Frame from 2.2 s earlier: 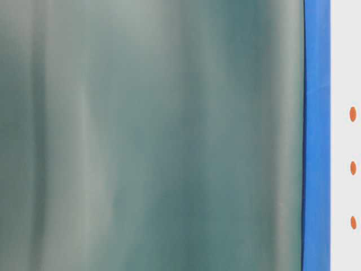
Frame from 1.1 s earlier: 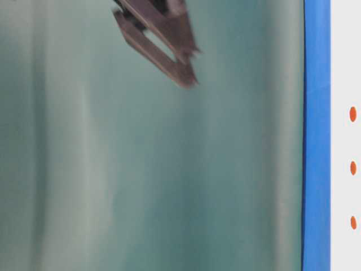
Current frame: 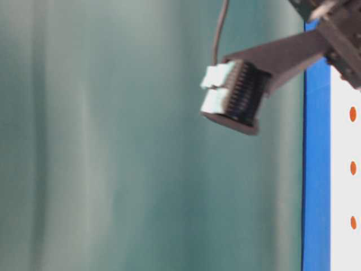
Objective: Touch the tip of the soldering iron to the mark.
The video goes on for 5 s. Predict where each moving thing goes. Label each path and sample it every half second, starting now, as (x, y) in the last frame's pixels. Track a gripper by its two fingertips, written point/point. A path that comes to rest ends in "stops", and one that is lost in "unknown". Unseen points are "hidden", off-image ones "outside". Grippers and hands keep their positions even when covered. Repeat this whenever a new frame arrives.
red-handled soldering iron: hidden hidden hidden hidden (288, 158) (261, 144) (271, 128) (276, 119) (276, 118) (276, 118) (303, 122)
black robot gripper: outside outside outside outside (309, 144)/(294, 148) (274, 133)/(264, 135) (283, 115)/(273, 117) (288, 105)/(278, 107) (287, 103)/(278, 107) (287, 103)/(278, 107) (314, 107)/(304, 110)

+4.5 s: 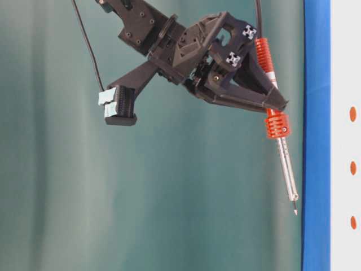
red-handled soldering iron: (276, 118) (304, 122) (327, 126) (329, 126) (330, 127) (332, 127) (331, 127) (311, 126) (251, 125) (248, 97) (255, 60)
black robot gripper: (287, 103)/(278, 107) (315, 107)/(305, 110) (338, 111)/(327, 114) (340, 111)/(328, 114) (341, 111)/(330, 114) (343, 111)/(331, 114) (342, 111)/(331, 114) (321, 112)/(311, 114) (262, 110)/(253, 112) (257, 82)/(248, 85) (264, 44)/(254, 48)

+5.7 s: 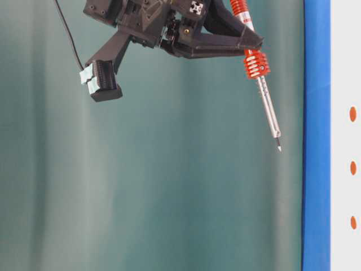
red-handled soldering iron: (254, 57) (260, 61) (266, 64) (311, 74) (320, 76) (325, 77) (325, 77) (325, 77) (299, 75) (241, 73) (230, 50)
black robot gripper: (263, 41)/(253, 45) (268, 45)/(259, 49) (274, 49)/(264, 52) (321, 57)/(310, 62) (331, 59)/(319, 63) (337, 60)/(325, 64) (337, 60)/(325, 64) (337, 60)/(325, 64) (308, 58)/(298, 62) (250, 57)/(241, 61) outside

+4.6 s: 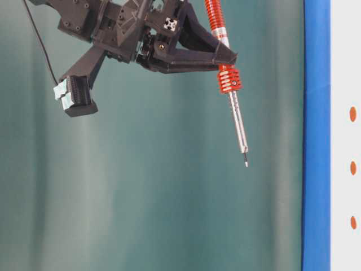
red-handled soldering iron: (227, 72) (231, 43) (234, 14) (235, 2) (235, 1) (238, 2) (266, 9) (299, 19) (322, 21) (329, 20) (329, 20)
black robot gripper: (237, 56)/(227, 60) outside outside outside outside outside outside (322, 6)/(311, 10) (332, 3)/(321, 9) (339, 2)/(327, 7) (339, 2)/(327, 7)

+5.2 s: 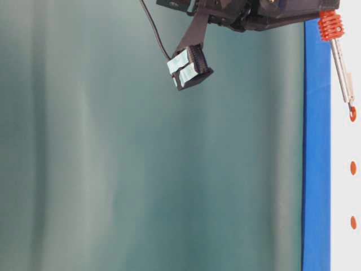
red-handled soldering iron: (329, 20) (329, 20) (329, 20) (293, 20) (249, 20) (248, 13) (258, 4) (276, 29) (296, 83) (305, 151) hidden
black robot gripper: (339, 2)/(327, 7) (339, 2)/(327, 7) (339, 2)/(327, 7) (303, 3)/(292, 8) (260, 4)/(250, 8) outside outside outside (321, 55)/(301, 62) (332, 128)/(311, 132) outside

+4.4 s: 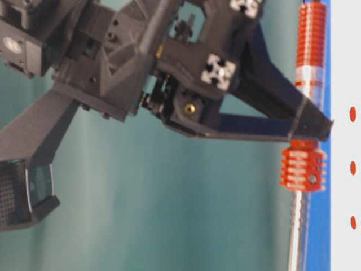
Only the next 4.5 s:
black robot gripper: (332, 128)/(311, 132) outside outside outside outside outside (360, 155)/(360, 156) (319, 150)/(309, 154) (255, 99)/(248, 103) (199, 1)/(190, 12)

